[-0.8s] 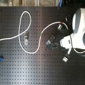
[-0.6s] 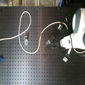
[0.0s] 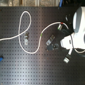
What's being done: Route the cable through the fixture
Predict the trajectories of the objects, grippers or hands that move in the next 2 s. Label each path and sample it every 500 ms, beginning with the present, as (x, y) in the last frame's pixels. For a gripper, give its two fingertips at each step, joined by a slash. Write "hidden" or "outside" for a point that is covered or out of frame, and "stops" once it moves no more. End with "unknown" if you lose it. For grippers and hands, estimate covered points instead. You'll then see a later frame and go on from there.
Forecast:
robot's right gripper: (70, 40)/(71, 40) (71, 39)/(72, 39) (72, 39)/(72, 38) (70, 36)/(71, 36) (68, 37)/(68, 36)

